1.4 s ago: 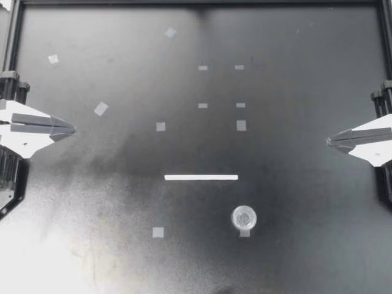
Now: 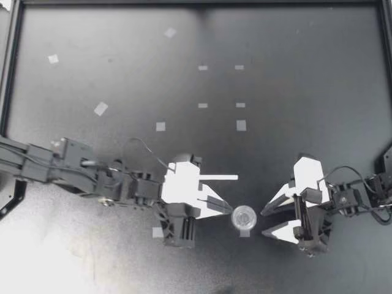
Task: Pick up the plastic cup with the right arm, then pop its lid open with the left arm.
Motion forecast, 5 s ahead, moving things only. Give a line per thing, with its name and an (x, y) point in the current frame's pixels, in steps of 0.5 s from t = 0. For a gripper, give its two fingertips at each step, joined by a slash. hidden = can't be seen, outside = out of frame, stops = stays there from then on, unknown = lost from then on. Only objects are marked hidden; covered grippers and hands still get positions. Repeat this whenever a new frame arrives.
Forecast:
clear plastic cup: (244, 218) (244, 218) (244, 218) (245, 216) (246, 213) (248, 210) (243, 198) (237, 183) (232, 180) (239, 182) (247, 177)
clear round plastic lid: (244, 217) (244, 217) (243, 217) (243, 215) (244, 212) (244, 209) (240, 197) (235, 182) (237, 178) (264, 177) (263, 188)
robot's left gripper: (225, 207)/(225, 207) (229, 213)/(229, 213) (231, 215)/(231, 215) (229, 214)/(229, 214) (229, 214)/(229, 214) (223, 199)/(223, 200) (196, 164)/(209, 183) (208, 178)/(210, 171) (210, 177)/(209, 170) (210, 166)/(207, 166) (196, 142)/(196, 184)
robot's right gripper: (267, 235)/(266, 204) (259, 230)/(258, 197) (258, 231)/(257, 199) (254, 233)/(253, 200) (251, 233)/(250, 205) (250, 225)/(249, 208) (254, 205)/(252, 185) (245, 188)/(246, 167) (234, 190)/(235, 171) (242, 199)/(242, 181) (250, 192)/(249, 172)

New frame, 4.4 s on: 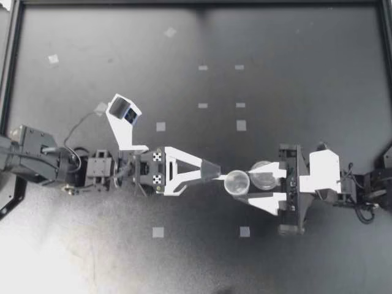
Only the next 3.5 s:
clear plastic cup: (237, 183) (245, 178) (249, 176) (247, 177) stops
clear round plastic lid: (265, 175) (263, 186) (262, 192) stops
robot's left gripper: (211, 172)/(207, 168) (200, 143)/(200, 179) (193, 154)/(191, 202) stops
robot's right gripper: (240, 194)/(241, 177) (248, 195)/(247, 176) stops

